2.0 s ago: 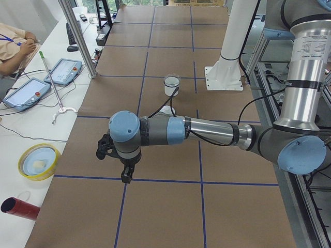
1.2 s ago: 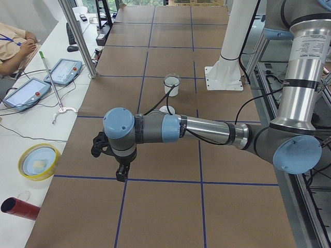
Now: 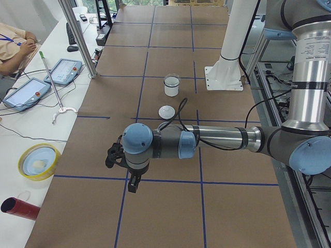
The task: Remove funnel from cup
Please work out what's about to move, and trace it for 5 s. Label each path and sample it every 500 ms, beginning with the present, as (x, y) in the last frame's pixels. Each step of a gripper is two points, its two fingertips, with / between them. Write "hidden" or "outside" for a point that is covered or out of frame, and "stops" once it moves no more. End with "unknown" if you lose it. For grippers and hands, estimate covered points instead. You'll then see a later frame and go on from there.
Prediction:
robot's left gripper: (138, 190)/(145, 170) (139, 193)/(147, 173) (135, 177)/(138, 158) (135, 148)/(134, 131) (134, 119)/(132, 105) (137, 99)/(135, 88) (145, 86)/(142, 76) (156, 77)/(150, 68) (167, 78)/(160, 72) (170, 80)/(165, 76) (171, 80)/(166, 77)

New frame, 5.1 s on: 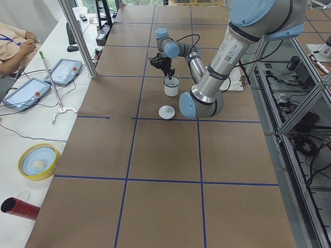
clear funnel: (172, 81) (173, 78) (170, 75) (154, 67) (138, 64) (129, 73) (120, 82) (119, 89) (122, 93) stops
robot's left gripper: (171, 80)/(166, 77) (169, 78)/(169, 78) (170, 71)/(170, 71) (156, 61)/(155, 61) (127, 62)/(127, 62) (113, 71)/(113, 71) (112, 79)/(112, 79) (116, 85)/(115, 84) (118, 86)/(117, 86) (119, 86)/(118, 86) (122, 90)/(118, 85)

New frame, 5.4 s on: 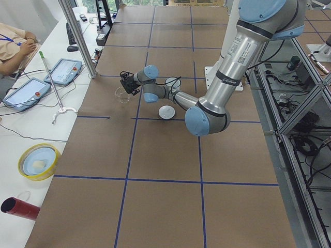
white round lid: (167, 112) (167, 112) (167, 112) (167, 112) (167, 112) (167, 112) (167, 112) (167, 112) (167, 112) (167, 112) (165, 105)
robot's left gripper: (130, 93)/(123, 82) (141, 93)/(133, 82) (151, 94)/(143, 83) (159, 108)/(154, 97) (161, 110)/(155, 100) (164, 111)/(160, 103) (167, 112)/(163, 104) (168, 114)/(164, 108) stops

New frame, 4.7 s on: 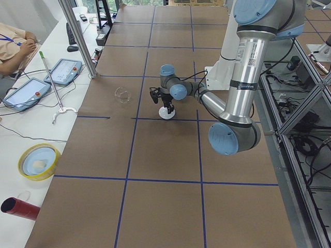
white round lid: (167, 112) (165, 101) (163, 90) (162, 81) (167, 80) (172, 80) stops
robot's left gripper: (169, 114)/(166, 108) (170, 113)/(167, 109) (169, 103)/(167, 99) (166, 79)/(163, 75) (172, 78)/(170, 75) (175, 79)/(173, 77) (176, 79)/(173, 77) (175, 80)/(173, 77) (176, 80)/(172, 77) (172, 81)/(166, 75) (149, 90)/(146, 82)

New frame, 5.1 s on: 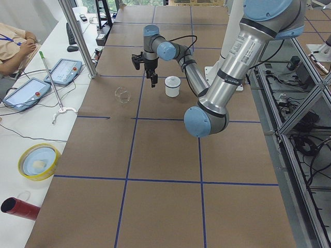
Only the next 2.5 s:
robot's left gripper: (145, 93)/(142, 84) (120, 128)/(123, 115) (114, 163)/(121, 146) (122, 168)/(129, 151) (131, 177)/(137, 159) (130, 172)/(136, 153)

